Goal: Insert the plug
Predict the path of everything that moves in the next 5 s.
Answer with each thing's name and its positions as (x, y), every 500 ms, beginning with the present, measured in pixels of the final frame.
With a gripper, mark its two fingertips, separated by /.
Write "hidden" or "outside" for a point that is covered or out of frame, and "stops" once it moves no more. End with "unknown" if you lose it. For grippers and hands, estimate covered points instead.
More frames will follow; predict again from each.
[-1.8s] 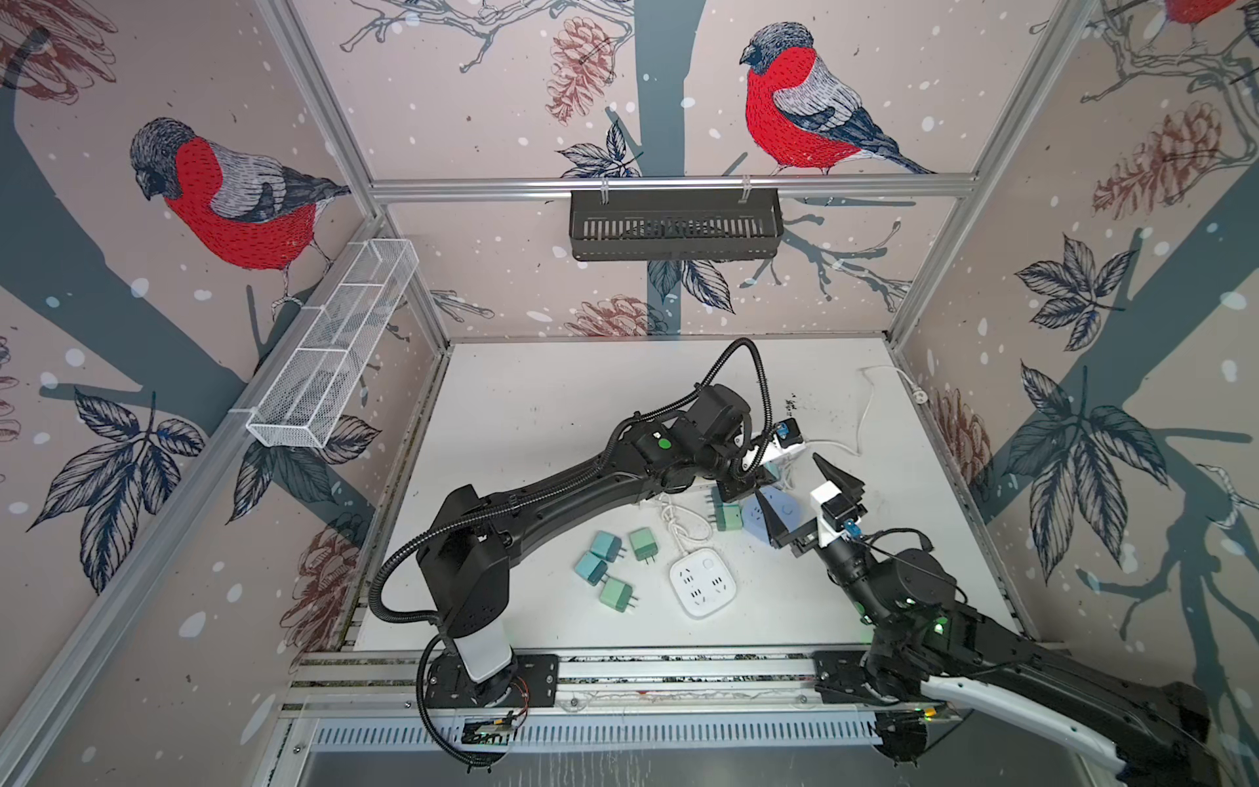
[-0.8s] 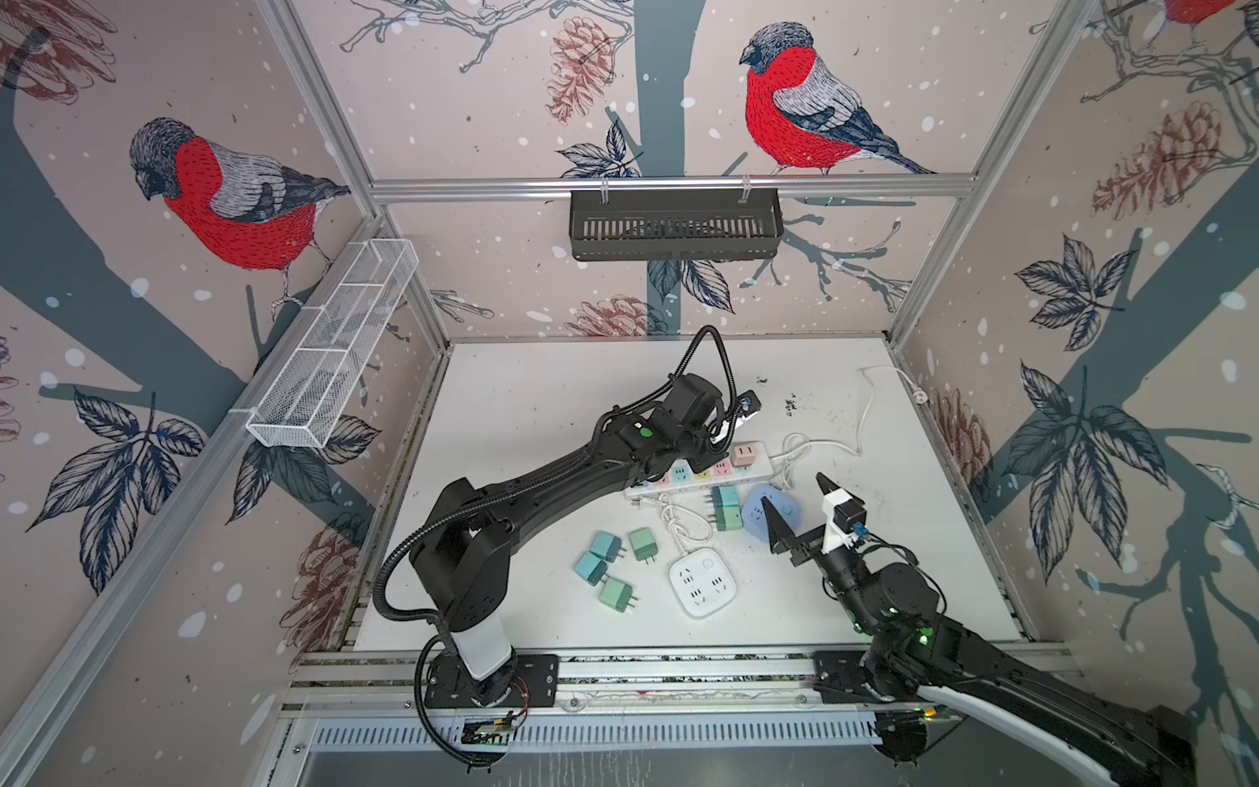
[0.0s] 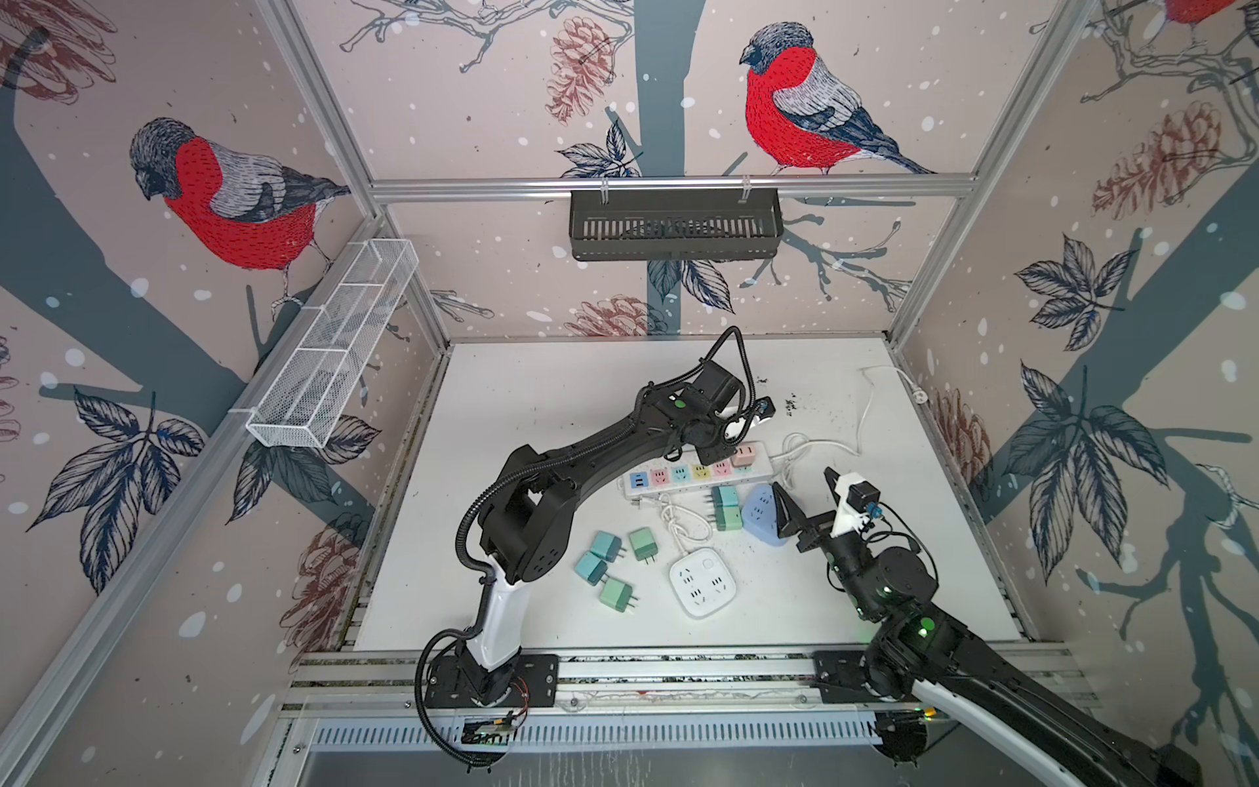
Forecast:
robot's left gripper: (725, 433)/(730, 446) (724, 444)/(728, 457) (725, 453)/(729, 465) (726, 453)/(730, 466) (726, 454)/(729, 467) (726, 456)/(730, 468) (721, 449)/(731, 492) (693, 405)/(719, 455) (646, 367)/(690, 403) (646, 376)/(688, 417) (654, 381)/(693, 425)
robot's right gripper: (775, 484)/(824, 470) (774, 484)/(823, 470) (773, 485)/(822, 470) (773, 485)/(821, 470) (772, 485)/(821, 470) (780, 478)/(829, 470) (797, 460)/(845, 467) (831, 442)/(868, 471) (764, 457)/(798, 467) (731, 502)/(761, 511) (722, 506)/(750, 515)

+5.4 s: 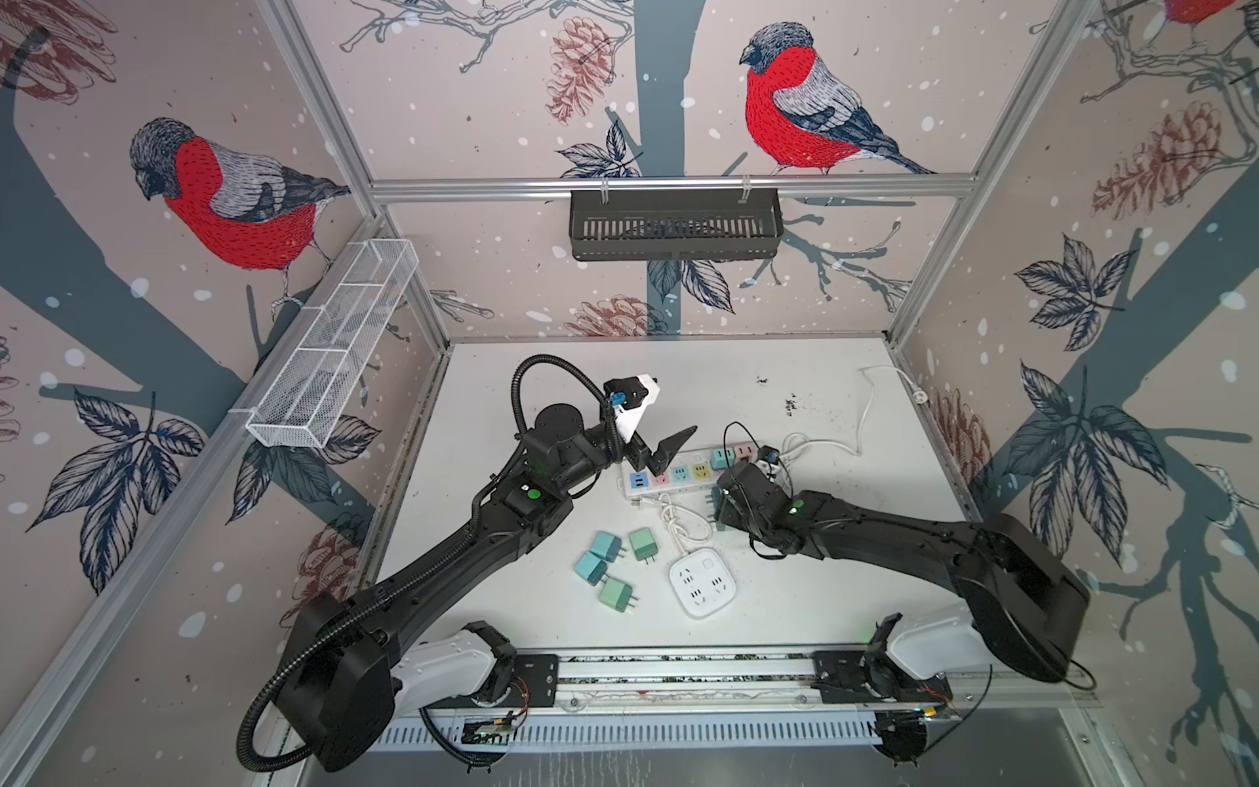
robot's right gripper: (720, 500)/(750, 510) (713, 501)/(743, 509) (710, 502)/(742, 507) (708, 501)/(733, 505) (712, 521)/(744, 524) (705, 519)/(744, 524) (700, 521)/(736, 527) (708, 515)/(737, 519) (719, 523)/(751, 527) stops

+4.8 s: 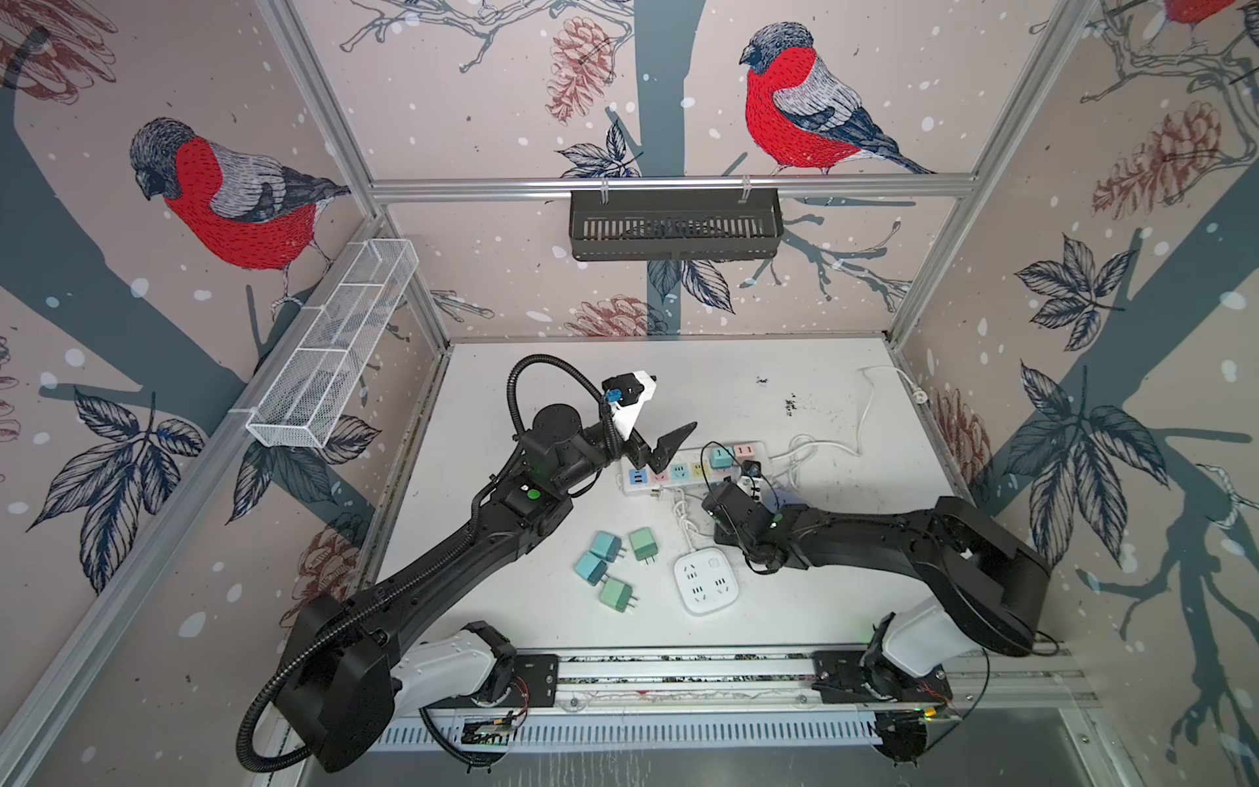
green plug adapter: hidden hidden (801, 468) (783, 472) (781, 486) (792, 480) (787, 482) (785, 482) hidden hidden hidden
robot's left gripper: (657, 380)/(695, 424) (642, 364)/(686, 396) (658, 376)/(697, 413) (702, 396)/(732, 438) (749, 423)/(769, 467) (777, 452)/(791, 493) (786, 466)/(796, 502) (794, 481)/(798, 494) (776, 469)/(781, 485) (736, 437)/(743, 452) (704, 414)/(710, 427)
robot's right gripper: (724, 518)/(742, 520) (737, 503)/(758, 506) (782, 467)/(806, 465) (767, 474)/(790, 463) (765, 484)/(788, 473) (776, 482)/(800, 472) (767, 488)/(791, 475) (769, 487)/(793, 475) (749, 492)/(805, 461) (755, 521)/(802, 489) (760, 515)/(808, 487)

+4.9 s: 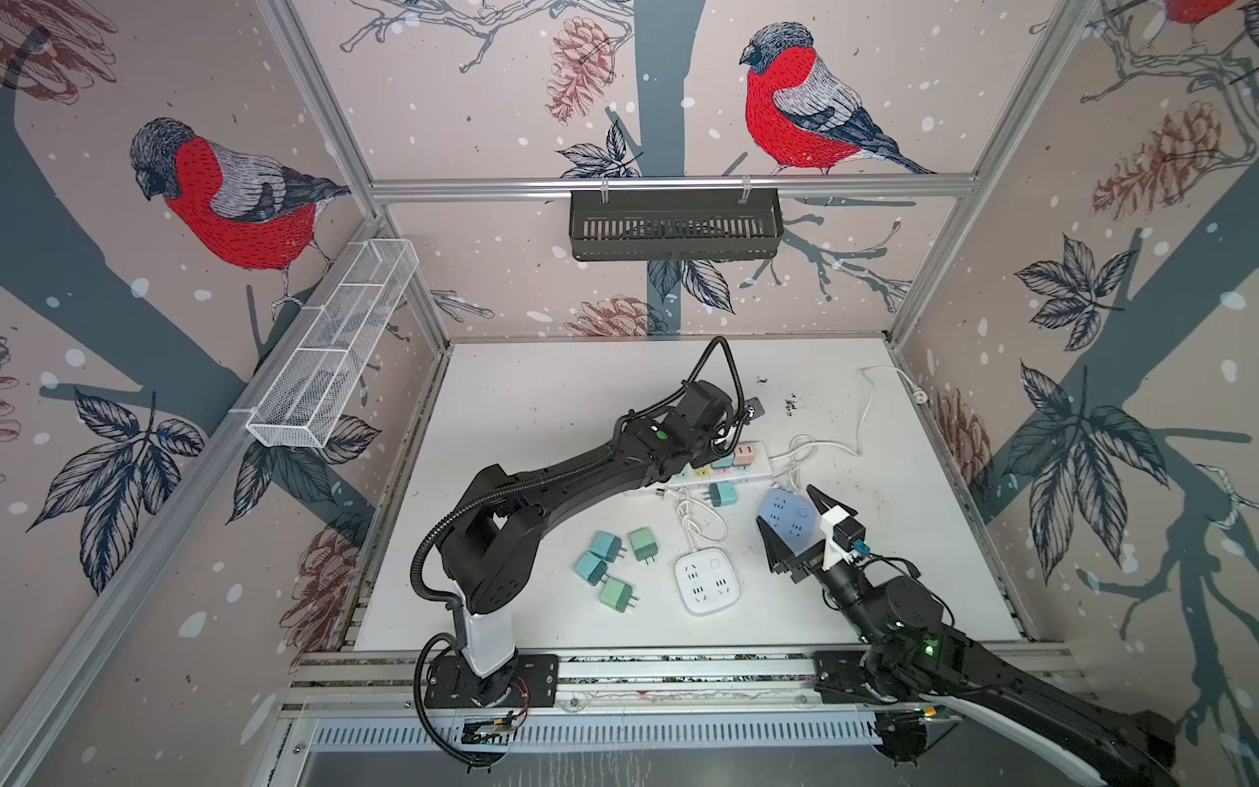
robot's left gripper: (711, 418)/(716, 432) (691, 424)/(697, 437) (698, 438)/(703, 451) (701, 449)/(705, 462) (707, 450)/(710, 463) (707, 452)/(711, 464) (705, 451)/(709, 463) (707, 452)/(710, 464) (707, 454)/(710, 465) (708, 453)/(711, 464) (701, 427)/(714, 471)
robot's right gripper: (759, 517)/(806, 488) (771, 504)/(819, 487) (778, 498)/(826, 486) (781, 496)/(828, 485) (782, 494)/(830, 485) (784, 493)/(831, 484) (785, 492)/(832, 485) (786, 492)/(833, 485) (786, 492)/(833, 485) stops

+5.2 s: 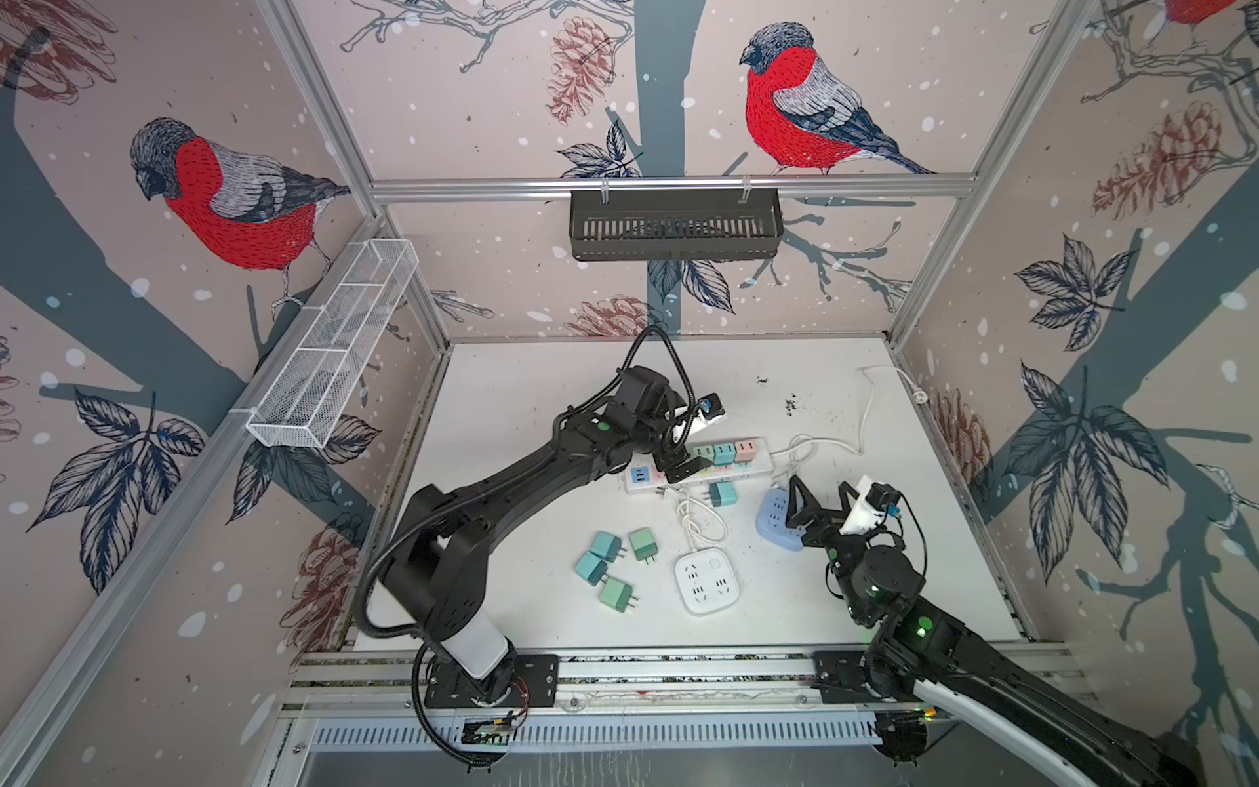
robot's left gripper: (693, 415)/(710, 463) (638, 394)/(679, 441) (643, 391)/(684, 440) (653, 399)/(689, 453) stops
robot's right gripper: (794, 478)/(840, 484) (783, 446)/(832, 466) (747, 485)/(794, 494) (714, 487)/(755, 494) (707, 489)/(742, 496) (707, 491)/(742, 499) (705, 485)/(739, 493) (711, 495)/(746, 503) (720, 505)/(756, 513) (713, 501)/(746, 508) (717, 498)/(740, 502)

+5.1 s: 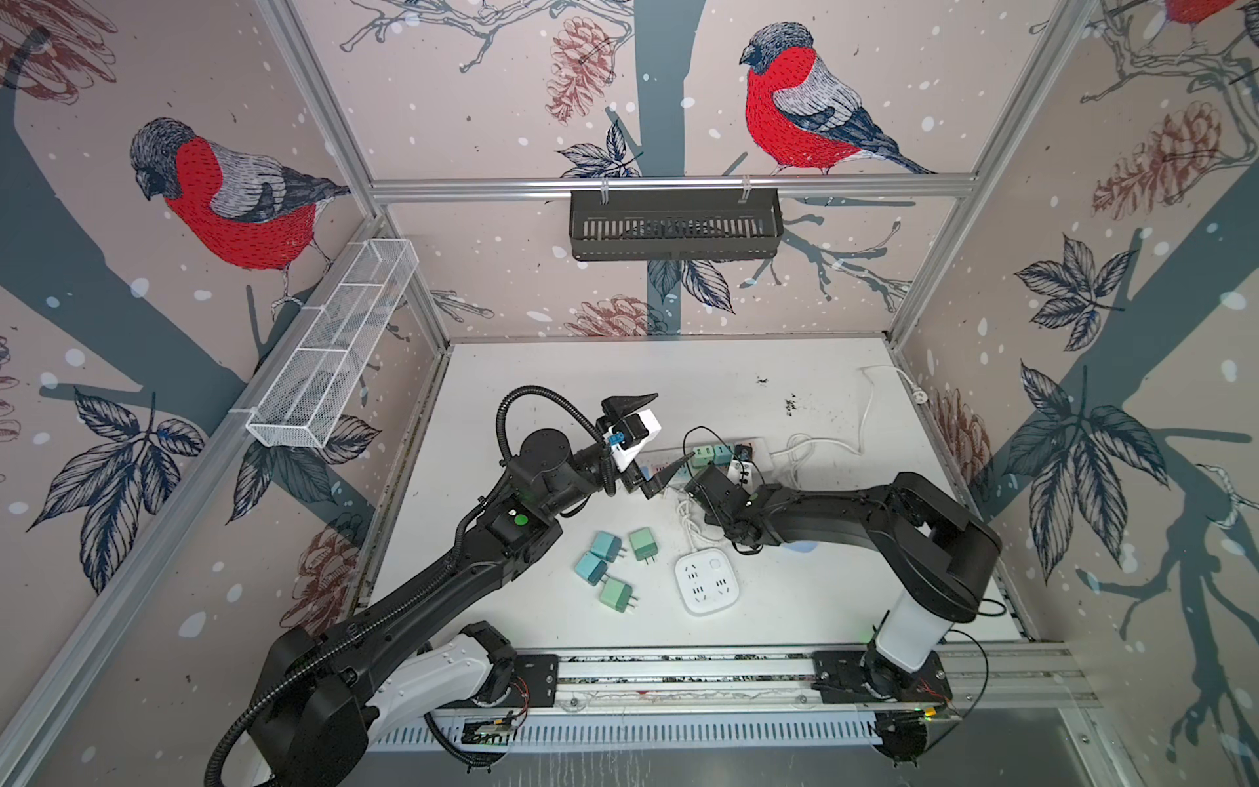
teal plug adapter: hidden hidden (785, 456) (792, 474) (764, 491) (775, 495) (787, 493) (785, 493) (783, 492) stops
robot's left gripper: (658, 397)/(692, 452) (659, 393)/(695, 445) (664, 391)/(699, 443) (678, 383)/(713, 431) (699, 398)/(725, 450) (732, 412)/(746, 459) (759, 445)/(766, 479) (777, 472)/(781, 506) (788, 484)/(790, 510) (790, 488)/(793, 503) (769, 479)/(772, 495)
robot's right gripper: (720, 498)/(740, 502) (727, 490)/(748, 494) (769, 454)/(793, 455) (779, 470)/(801, 463) (747, 485)/(769, 469) (764, 494)/(789, 482) (768, 494)/(793, 481) (766, 494)/(790, 481) (765, 494)/(789, 482) (767, 494)/(792, 481) (747, 497)/(803, 467)

